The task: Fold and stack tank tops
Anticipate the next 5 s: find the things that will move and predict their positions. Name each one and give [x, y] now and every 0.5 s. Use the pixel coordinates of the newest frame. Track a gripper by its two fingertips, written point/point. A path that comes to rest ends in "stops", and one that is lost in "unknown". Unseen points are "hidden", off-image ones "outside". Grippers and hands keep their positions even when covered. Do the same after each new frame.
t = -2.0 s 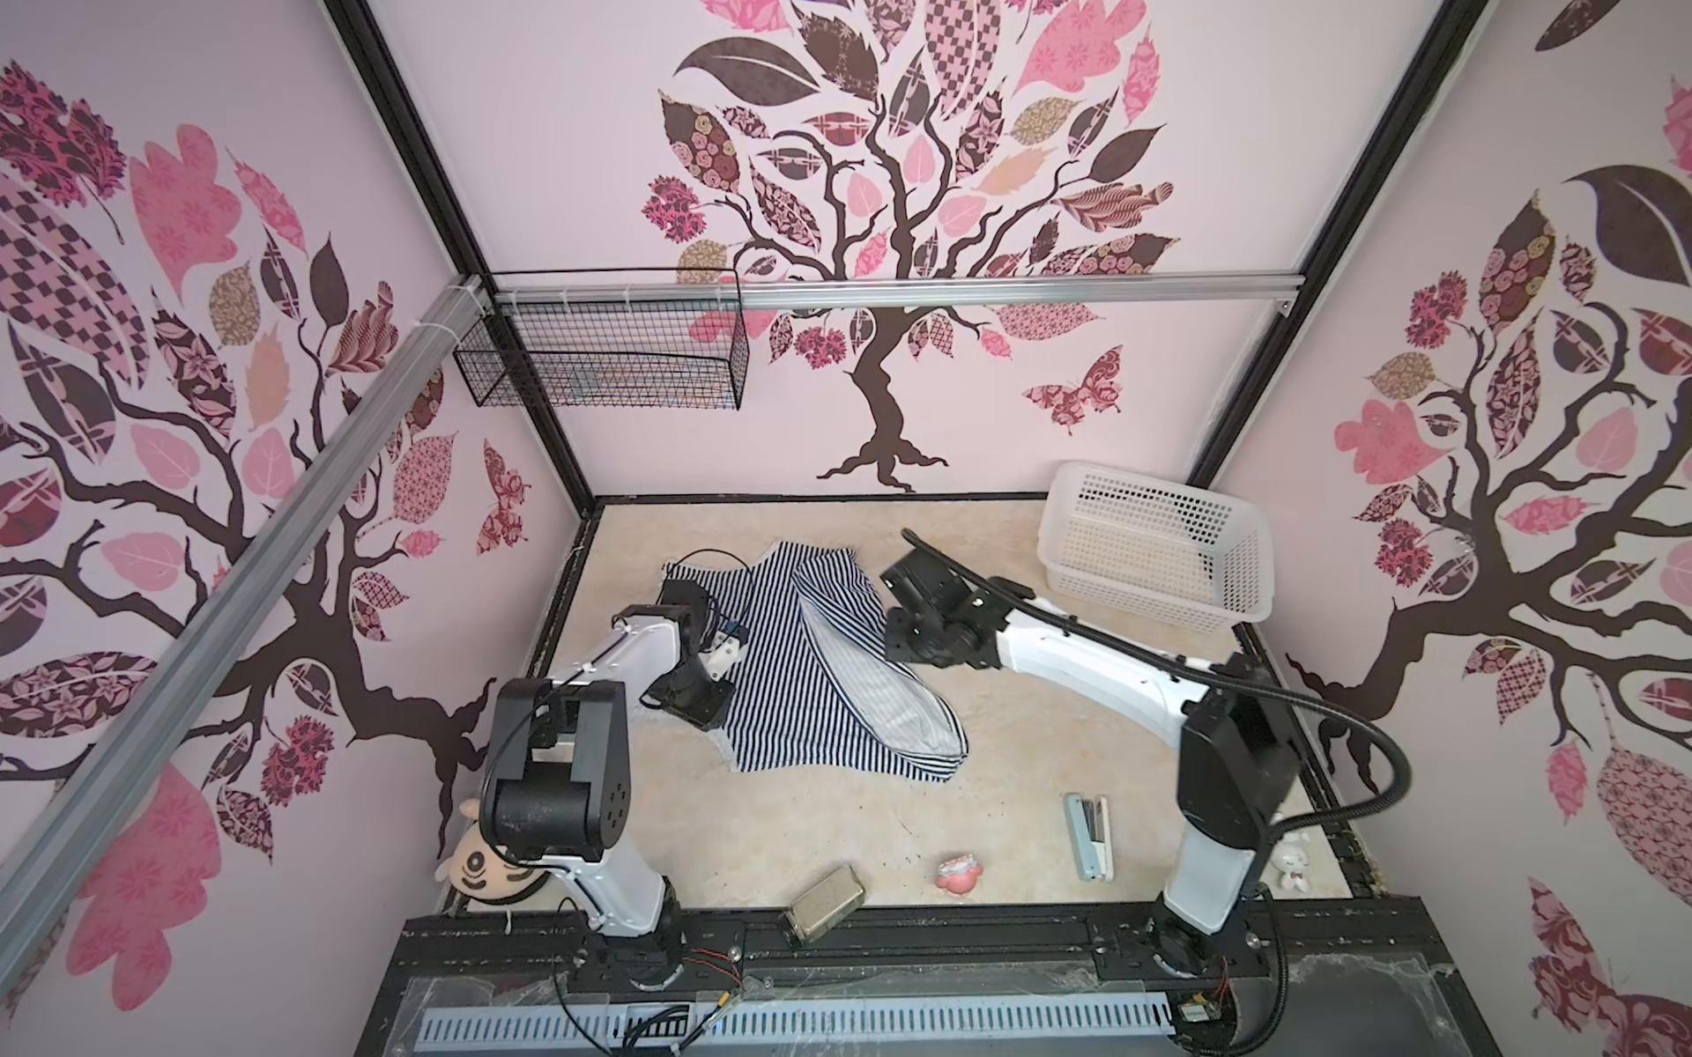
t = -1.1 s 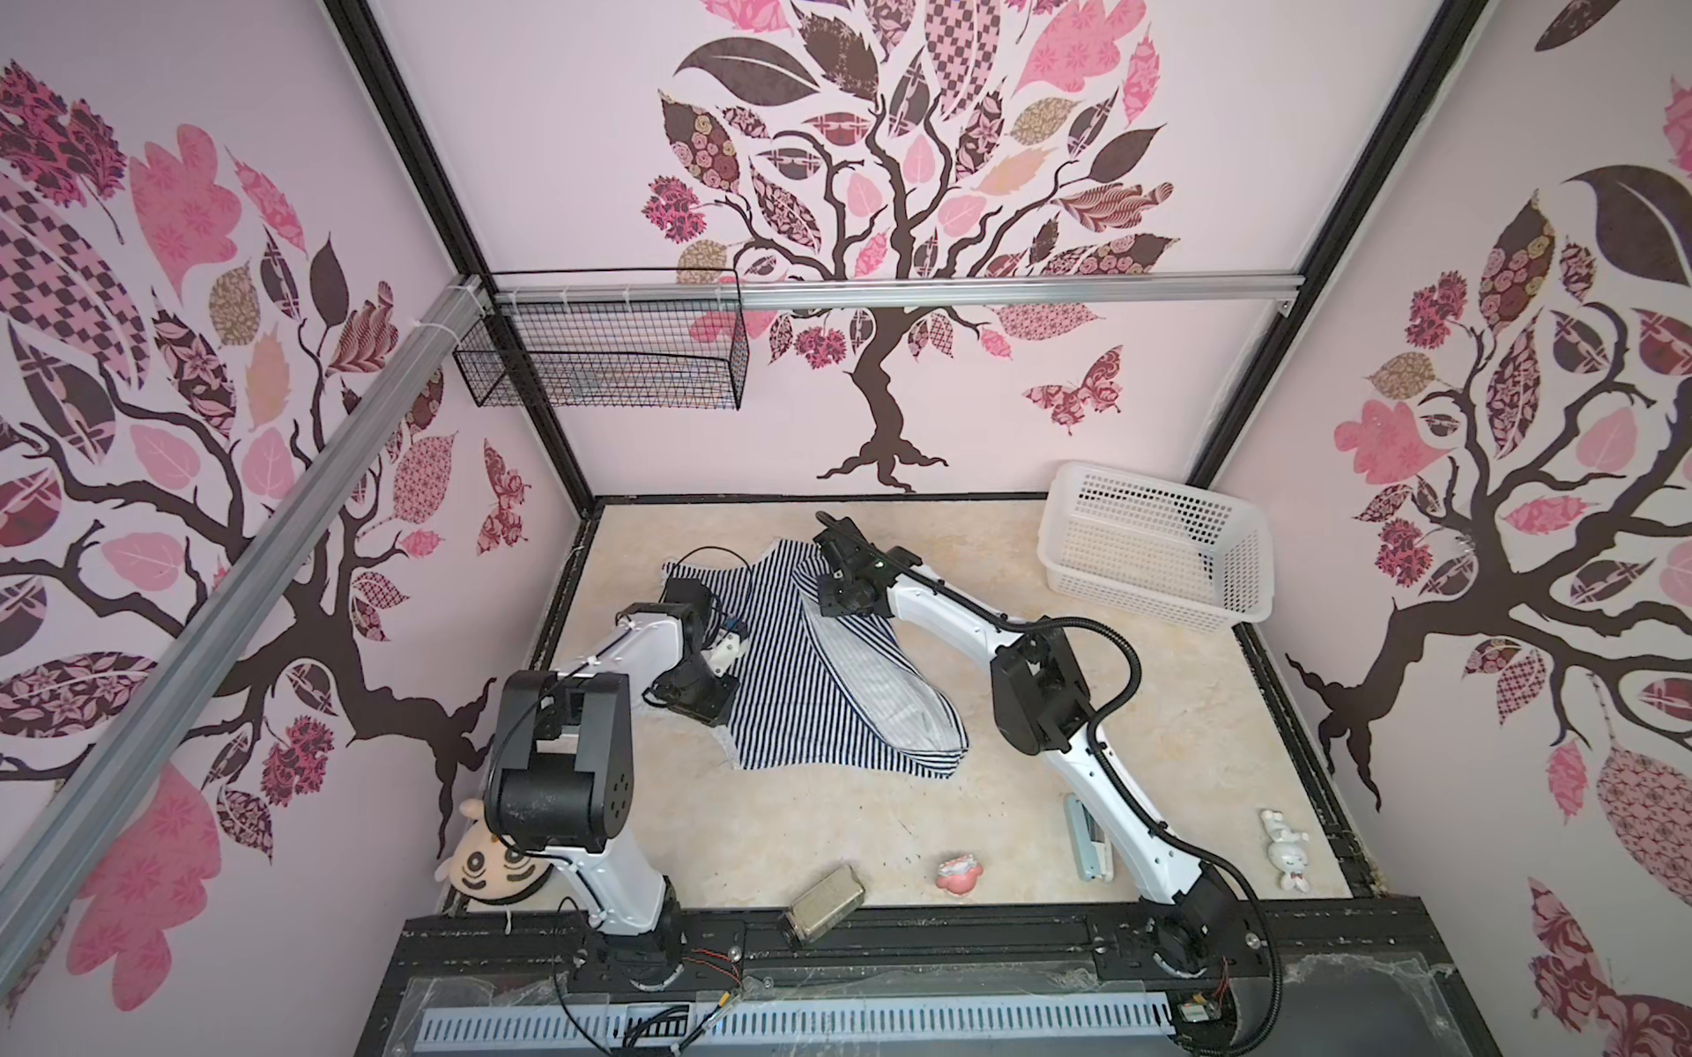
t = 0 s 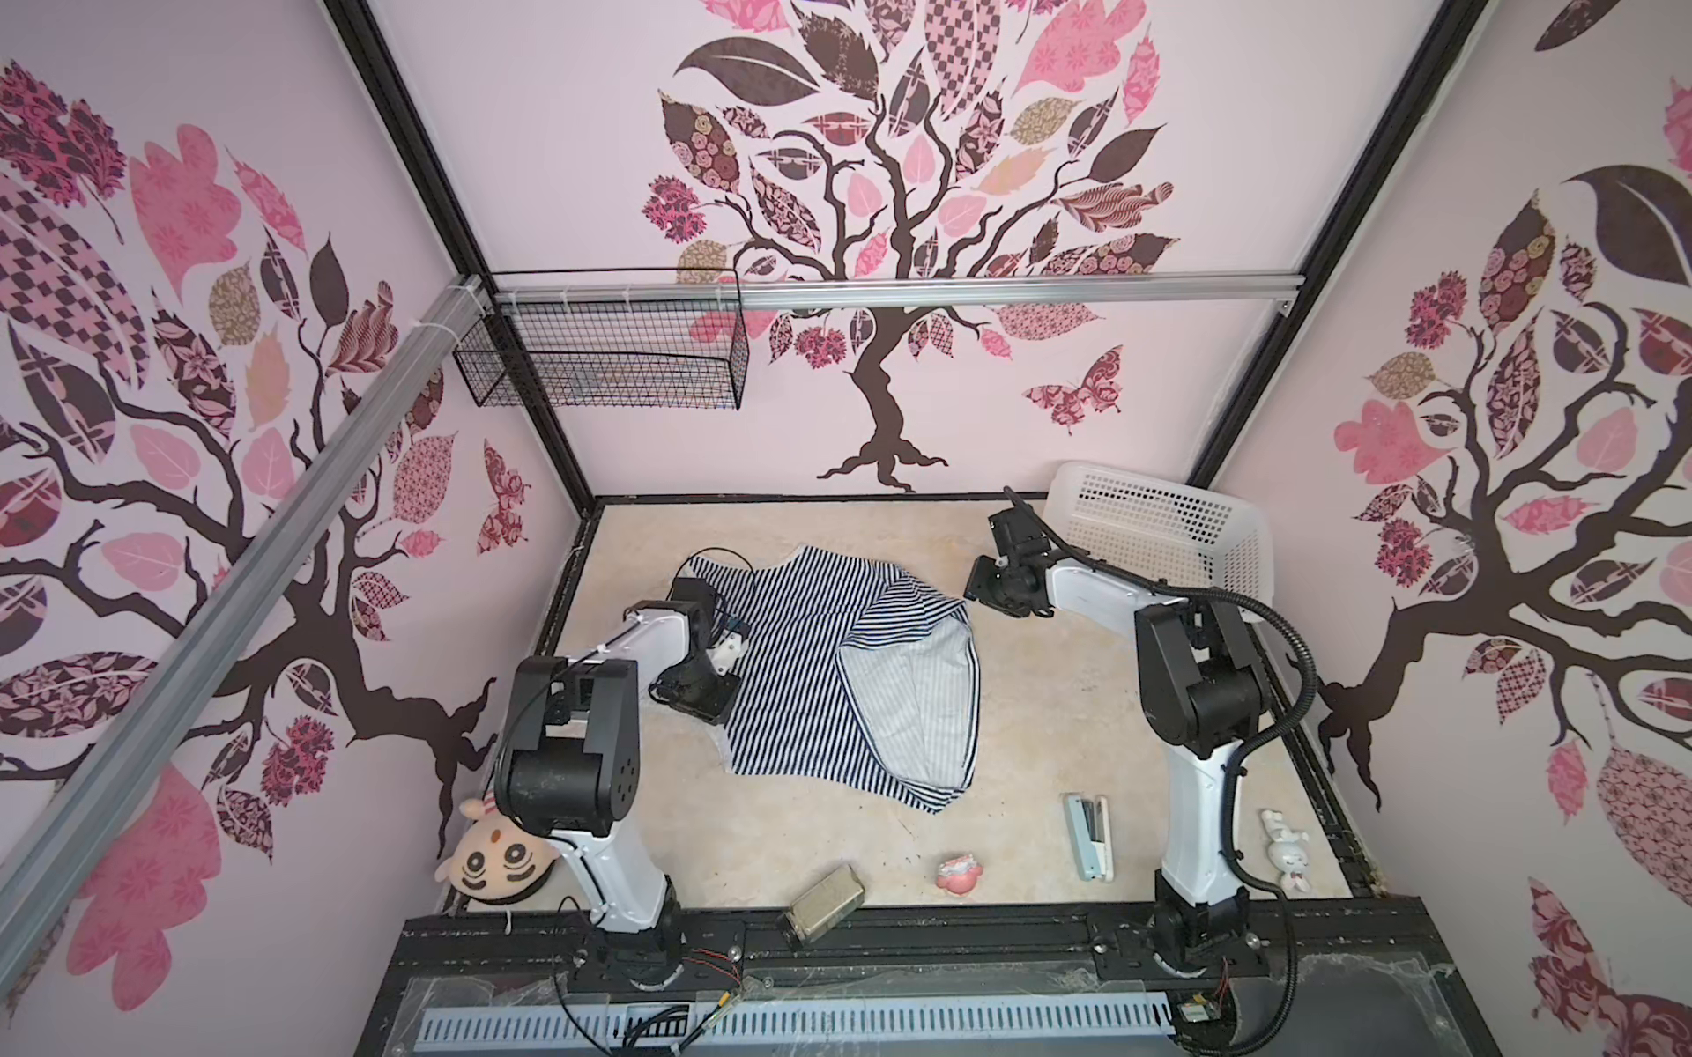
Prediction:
navy and white striped tank top: [838, 671] [831, 673] [830, 674] [829, 674] [825, 674] [825, 674] [823, 667] [818, 647] stops
robot's left gripper: [704, 712]/[723, 720] [693, 707]/[713, 715] [691, 706]/[711, 714] [691, 706]/[711, 714] [685, 705]/[706, 712] [685, 705]/[706, 712] [688, 681]/[709, 688] [694, 622]/[716, 627] [707, 625]/[730, 631] [767, 692]/[788, 704] [773, 706]/[794, 722]
robot's right gripper: [964, 586]/[991, 597] [908, 608]/[931, 616] [896, 620]/[921, 629] [908, 620]/[908, 620] [917, 636]/[939, 642] [901, 622]/[918, 627] [911, 608]/[912, 608] [907, 618]/[930, 622] [904, 631]/[926, 633] [917, 632]/[917, 632] [927, 583]/[928, 583]

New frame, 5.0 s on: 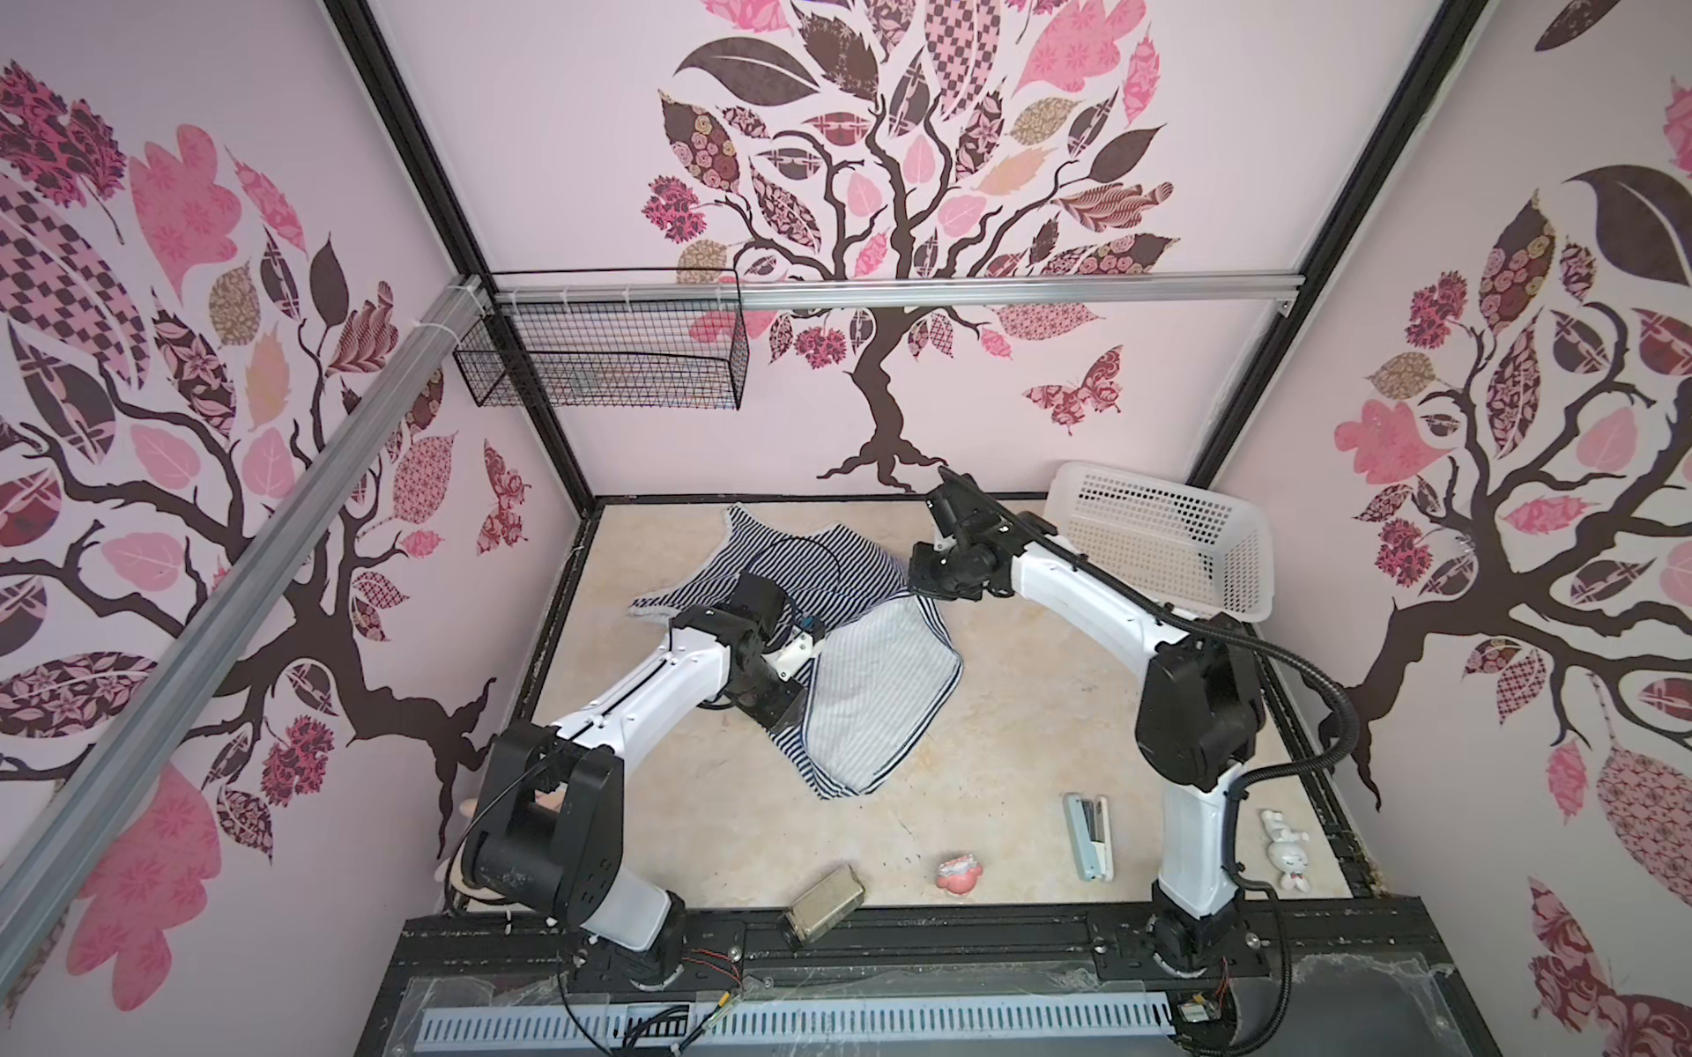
robot's left gripper: [775, 706]/[796, 721] [757, 713]/[777, 728] [744, 699]/[763, 715] [752, 691]/[773, 707] [787, 724]/[805, 741] [785, 743]/[803, 760] stops
robot's right gripper: [922, 583]/[923, 583] [997, 615]/[999, 616] [1019, 594]/[1022, 595] [1001, 607]/[1031, 611] [925, 709]/[951, 719] [896, 688]/[916, 700] [898, 696]/[910, 702] [905, 703]/[906, 703] [900, 703]/[918, 709] [925, 705]/[931, 707] [917, 698]/[926, 700]

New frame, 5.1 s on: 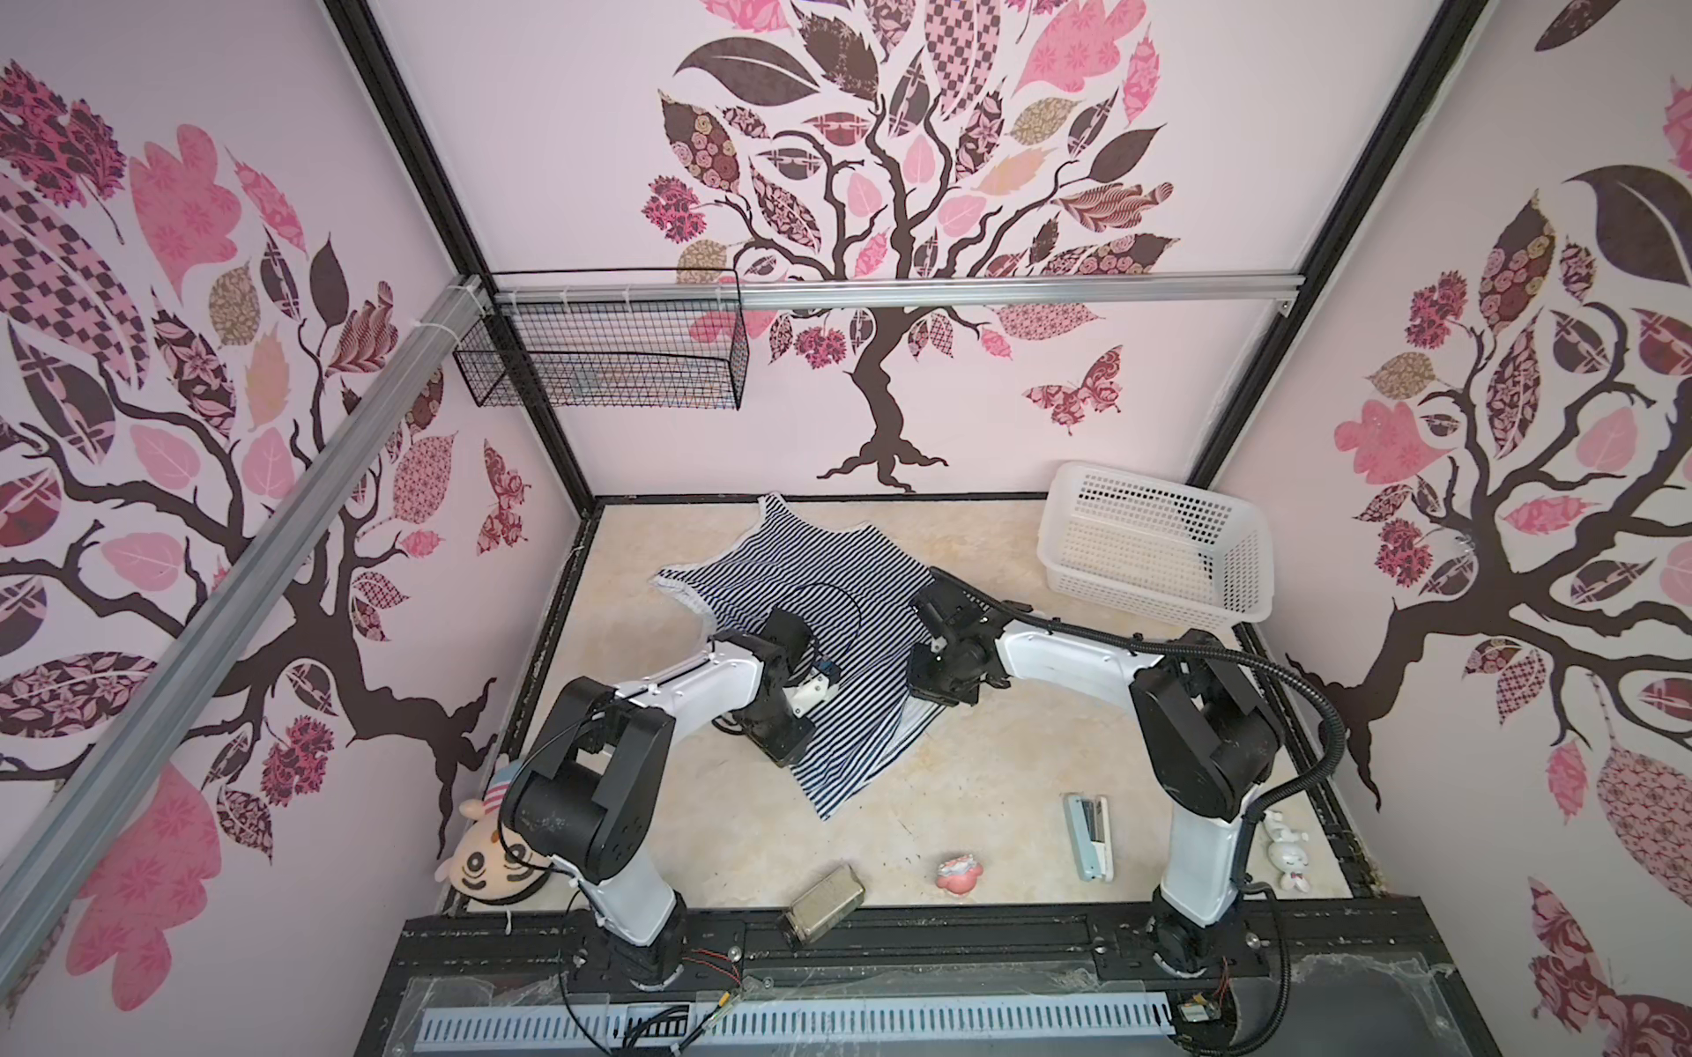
robot's left gripper: [780, 744]/[798, 761] [780, 743]/[798, 760] [780, 741]/[798, 758] [780, 740]/[798, 756] [780, 740]/[798, 756] [780, 740]/[798, 757] [782, 741]/[801, 758] [812, 777]/[826, 808] [807, 761]/[823, 797] [815, 770]/[831, 807] [814, 791]/[828, 827]
robot's right gripper: [912, 691]/[923, 694] [905, 693]/[922, 697] [900, 689]/[917, 693] [890, 709]/[907, 713] [878, 692]/[895, 697] [898, 694]/[915, 698] [951, 674]/[970, 681] [995, 641]/[1021, 653] [999, 607]/[1023, 620] stops

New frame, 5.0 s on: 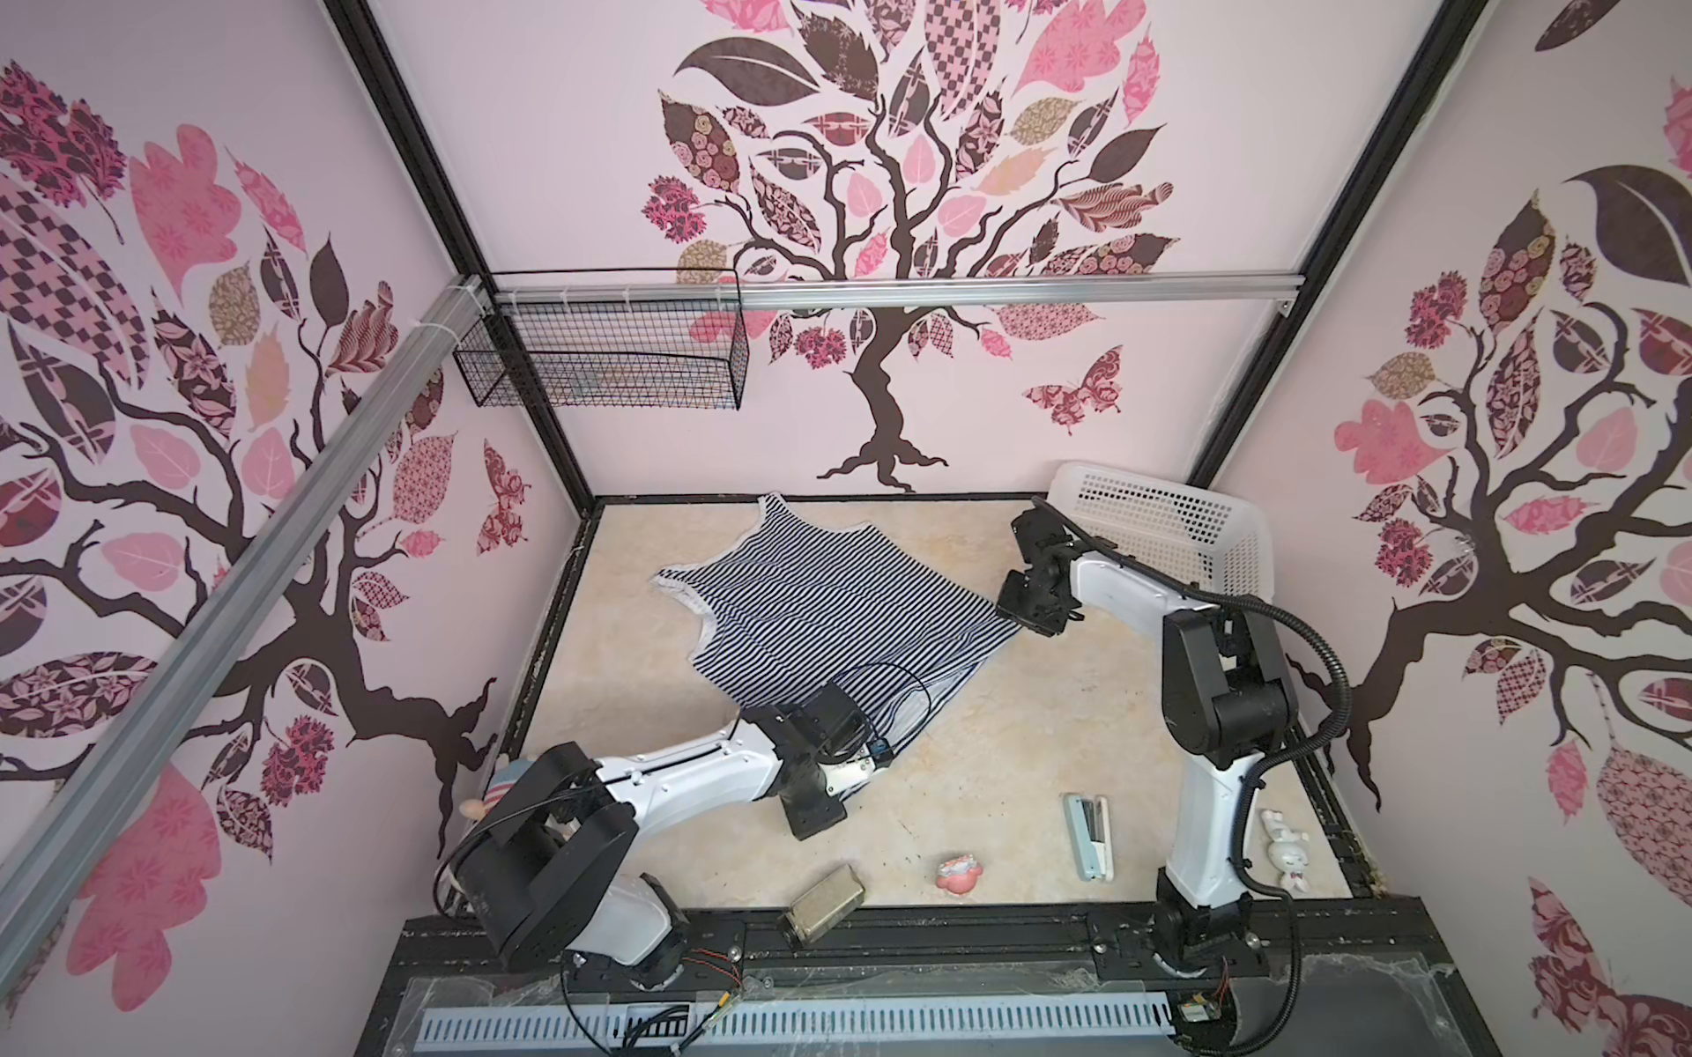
robot's left gripper: [814, 791]/[828, 827] [818, 796]/[823, 809] [815, 783]/[818, 792] [806, 799]/[811, 814] [813, 792]/[821, 820] [842, 772]/[852, 803] [847, 780]/[856, 807] [853, 792]/[854, 795] [855, 769]/[861, 781] [899, 729]/[907, 744] [887, 709]/[896, 723]
robot's right gripper: [1002, 614]/[1027, 625] [1004, 633]/[1028, 641] [1008, 622]/[1008, 622] [1021, 621]/[1021, 621] [1000, 625]/[1025, 630] [971, 669]/[994, 676] [959, 675]/[968, 678] [957, 671]/[973, 676] [947, 684]/[958, 687] [955, 710]/[968, 714] [942, 712]/[954, 717]

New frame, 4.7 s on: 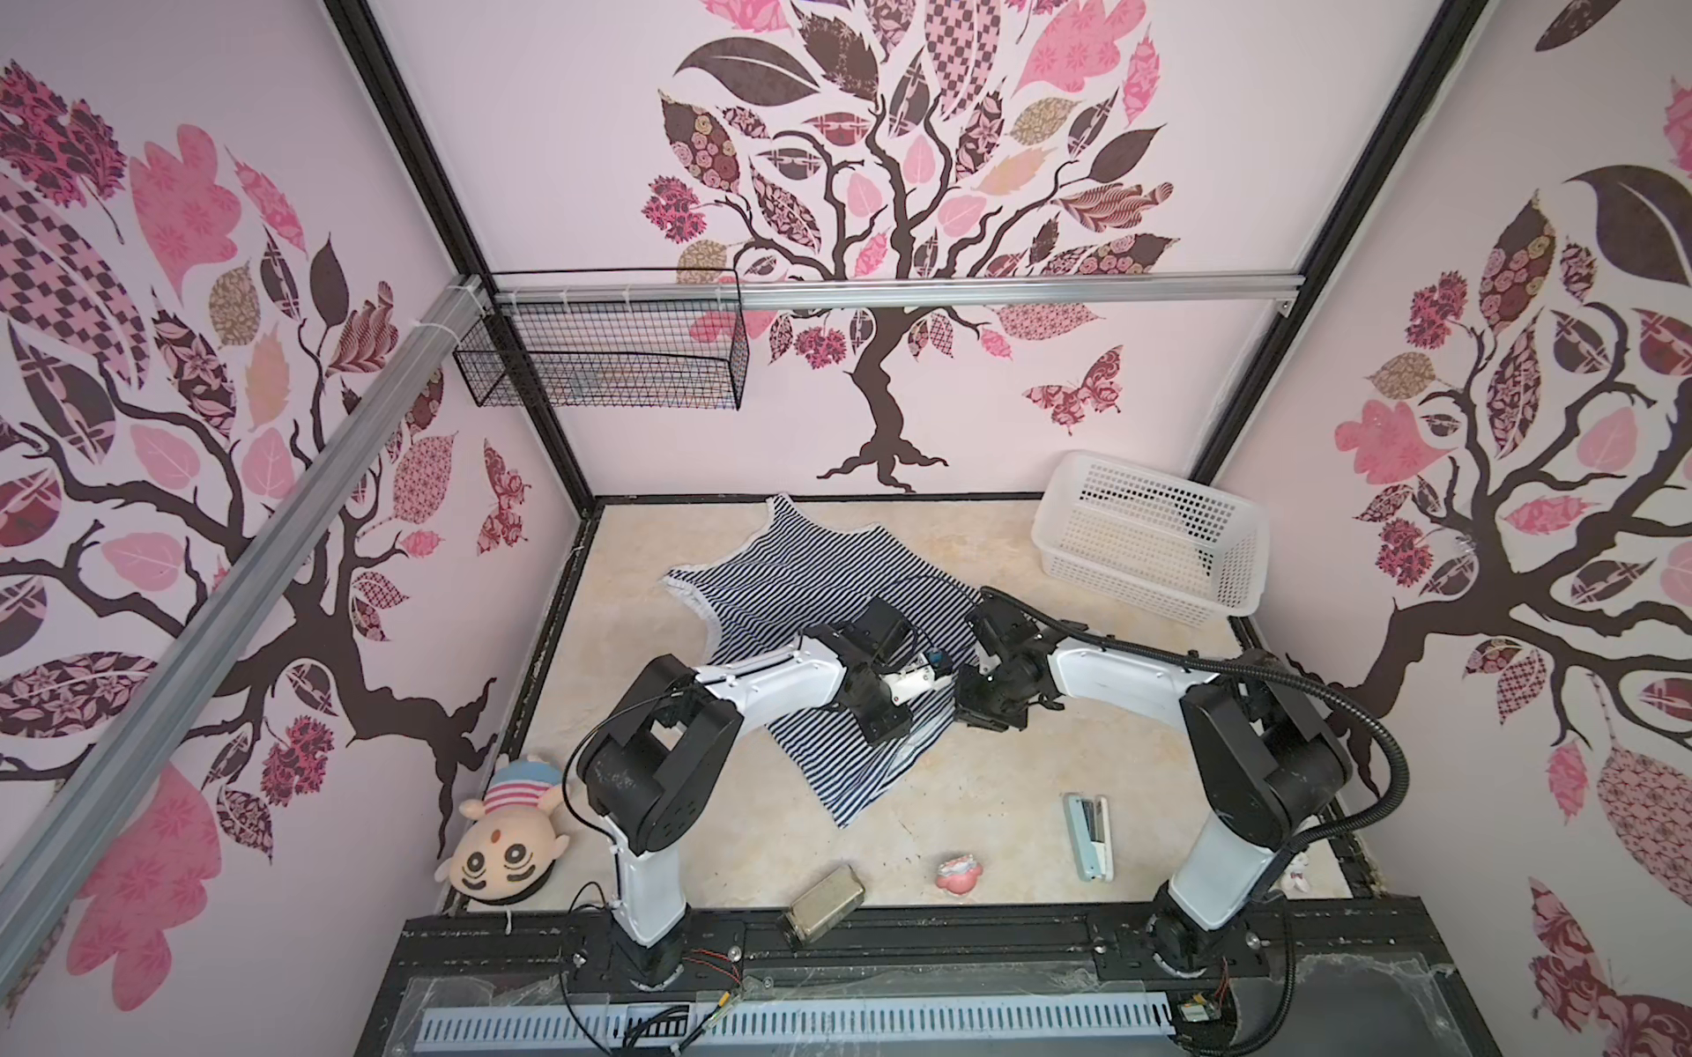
robot's right gripper: [953, 717]/[965, 722] [939, 710]/[950, 715] stops

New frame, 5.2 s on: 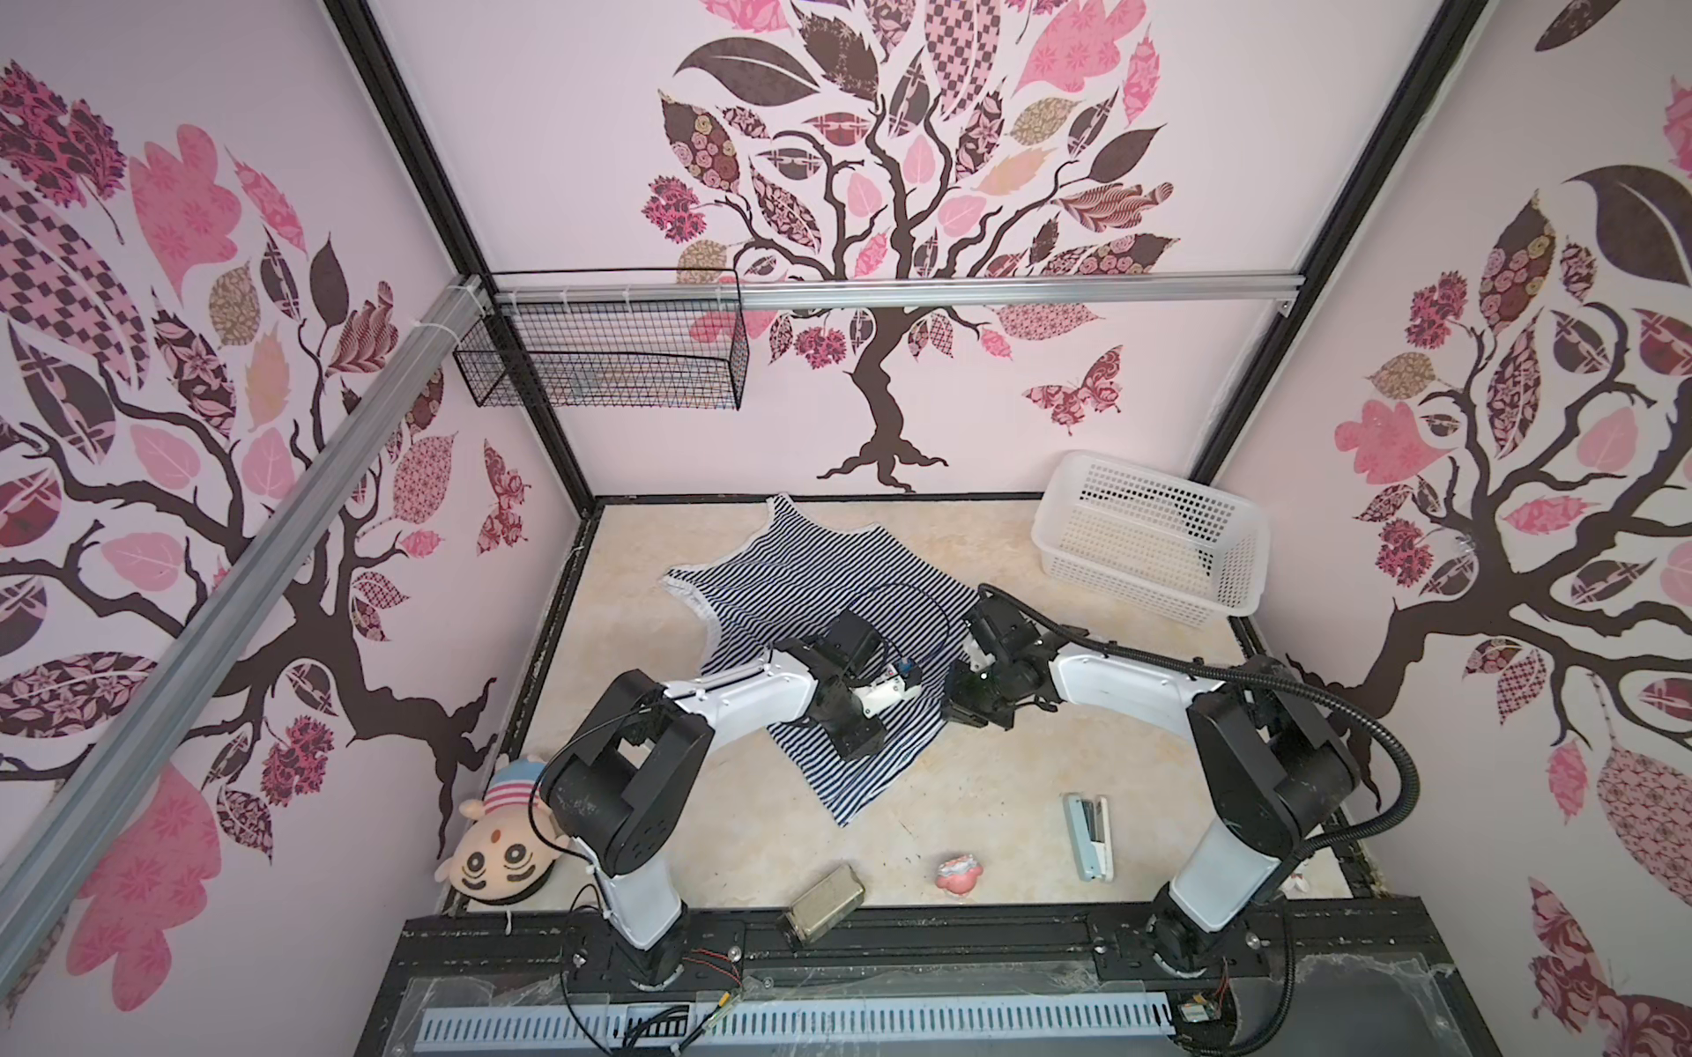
robot's left gripper: [865, 731]/[877, 752] [854, 737]/[866, 758] [859, 734]/[871, 756] [830, 748]/[841, 771] [829, 756]/[838, 779] [805, 676]/[820, 696] [709, 602]/[728, 609] [713, 639]/[733, 645] [725, 681]/[743, 692] [758, 737]/[773, 754] [744, 669]/[764, 683]
robot's right gripper: [942, 716]/[942, 716] [947, 725]/[950, 727] [950, 705]/[965, 711] [971, 637]/[980, 639] [975, 602]/[988, 604] [966, 603]/[987, 606] [962, 651]/[984, 655] [967, 628]/[987, 633] [967, 597]/[987, 601] [960, 567]/[980, 573] [938, 583]/[961, 589]

